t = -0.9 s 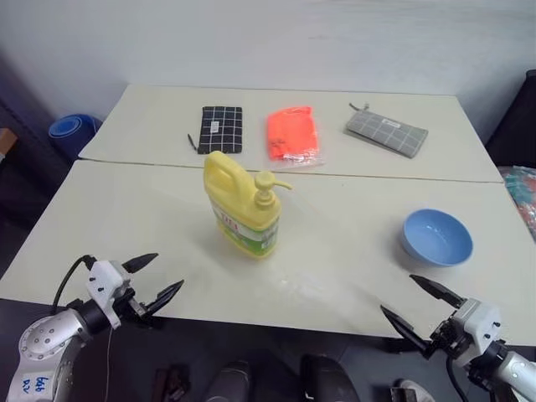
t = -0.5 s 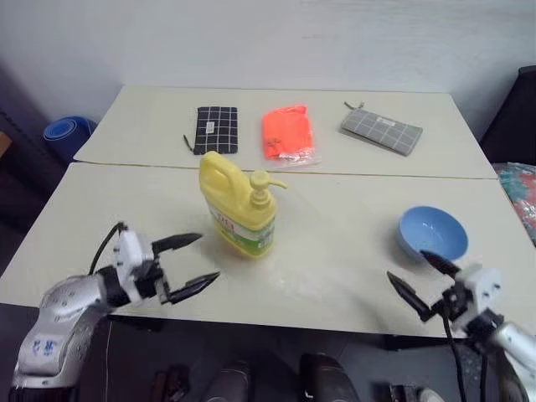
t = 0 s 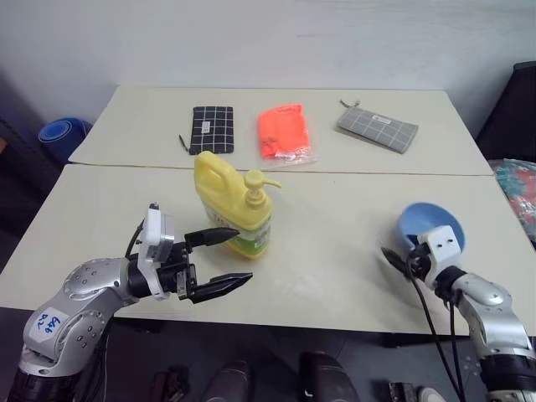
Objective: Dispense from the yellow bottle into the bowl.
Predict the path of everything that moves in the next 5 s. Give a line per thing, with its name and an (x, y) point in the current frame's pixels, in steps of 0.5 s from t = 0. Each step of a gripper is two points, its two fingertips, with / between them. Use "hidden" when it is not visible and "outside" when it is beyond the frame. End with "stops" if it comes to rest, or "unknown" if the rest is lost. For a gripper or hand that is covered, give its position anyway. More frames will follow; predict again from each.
blue bowl: (430, 229) (430, 227) (430, 227) (426, 222) (346, 203) (307, 203) (301, 199) (300, 202) (297, 203) (343, 205) (367, 215)
left gripper: (240, 232)/(253, 275) (238, 231)/(251, 275) (239, 230)/(251, 274) (236, 229)/(249, 274) (206, 158)/(218, 197) (257, 162)/(258, 166) (271, 163)/(272, 168) (276, 164)/(276, 169) (270, 168)/(271, 172) (233, 162)/(234, 166) (184, 214)/(185, 218)
right gripper: (408, 236)/(381, 247) (402, 230)/(378, 244) (408, 223)/(378, 240) (400, 229)/(391, 233) (338, 227)/(330, 237) (304, 226)/(299, 240) (299, 222)/(294, 234) (297, 226)/(293, 240) (296, 226)/(290, 240) (335, 226)/(329, 236) (355, 231)/(350, 241)

